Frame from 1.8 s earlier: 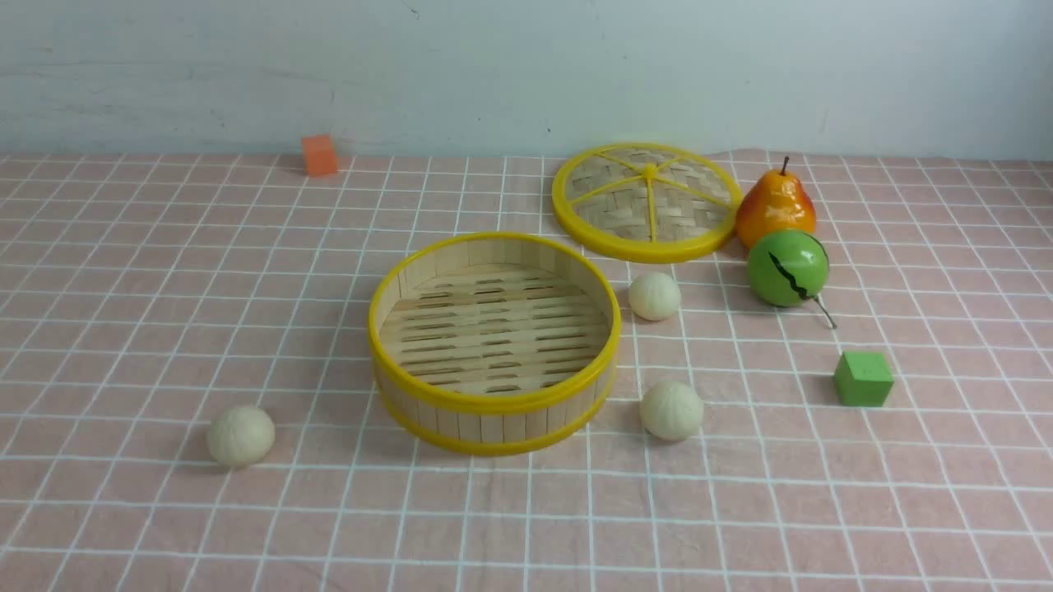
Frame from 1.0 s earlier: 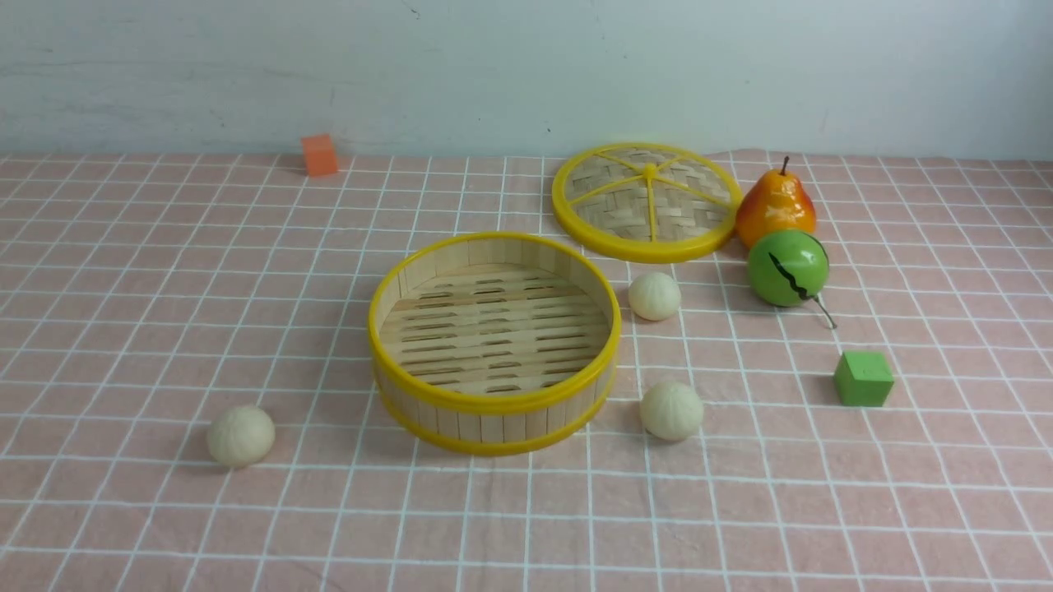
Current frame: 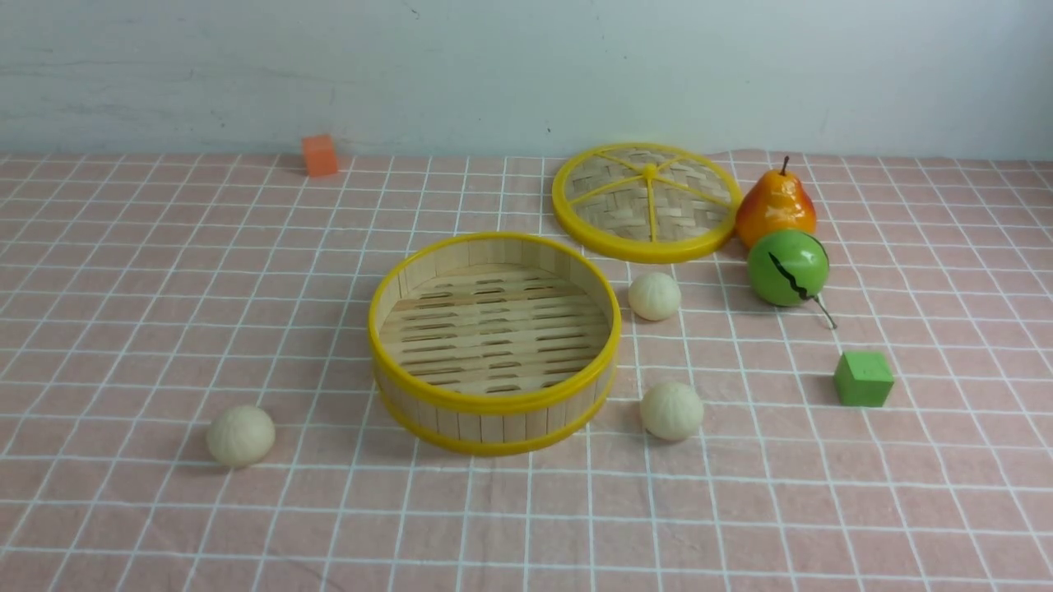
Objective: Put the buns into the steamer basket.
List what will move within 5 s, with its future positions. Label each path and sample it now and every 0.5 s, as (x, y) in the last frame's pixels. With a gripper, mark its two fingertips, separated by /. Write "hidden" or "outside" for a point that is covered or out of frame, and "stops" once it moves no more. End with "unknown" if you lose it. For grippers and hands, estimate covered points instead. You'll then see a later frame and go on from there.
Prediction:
white bun: (240, 436) (240, 436) (240, 436) (240, 436) (240, 436) (376, 306) (413, 304) (416, 342) stops
white bun: (671, 411) (671, 411) (671, 411) (671, 411) (671, 411) (671, 411) (671, 411) (671, 411) (688, 416) (541, 270) (526, 338)
robot's left gripper: outside outside (133, 414)/(153, 409) (209, 412)/(246, 400) (207, 435)/(255, 423) (370, 248)/(371, 247) (396, 326)/(450, 325) (252, 205)/(346, 206) outside/(16, 437) outside outside
robot's right gripper: outside outside (1004, 572)/(1006, 571) outside outside outside/(880, 590) (851, 533)/(866, 524) (676, 388)/(715, 368) (680, 410)/(684, 407) (545, 259)/(547, 256) (509, 370)/(534, 332)

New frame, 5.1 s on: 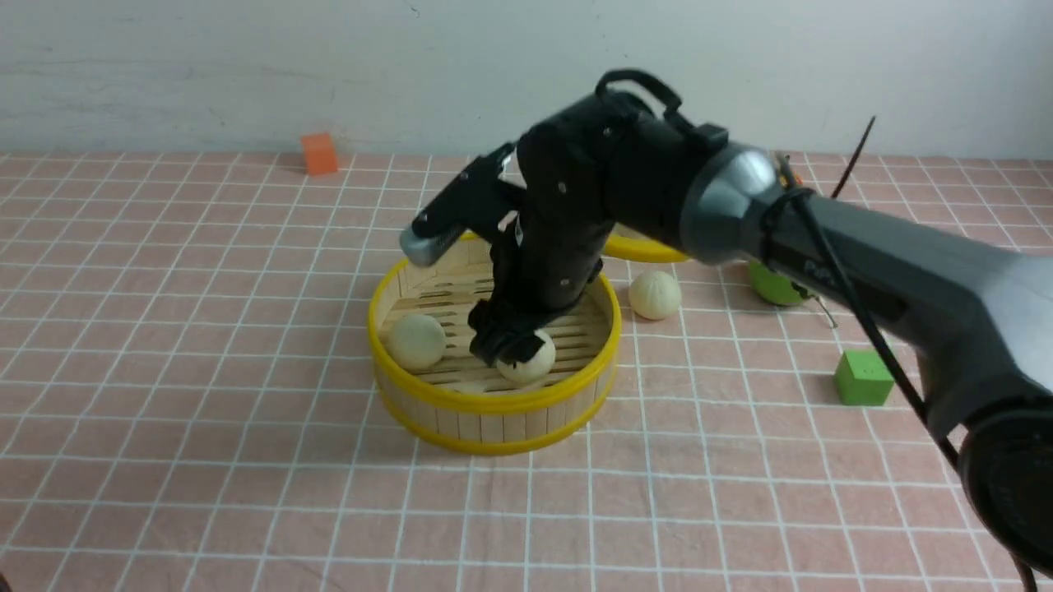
white bun: (655, 296) (655, 296) (653, 286) (616, 280) (532, 303) (513, 309) stops
robot's right gripper: (503, 349)/(545, 297) (656, 245)/(707, 230) (648, 291)/(662, 287) (577, 200)/(580, 199) (495, 305)/(525, 284) outside outside (888, 575)/(890, 573) outside outside outside

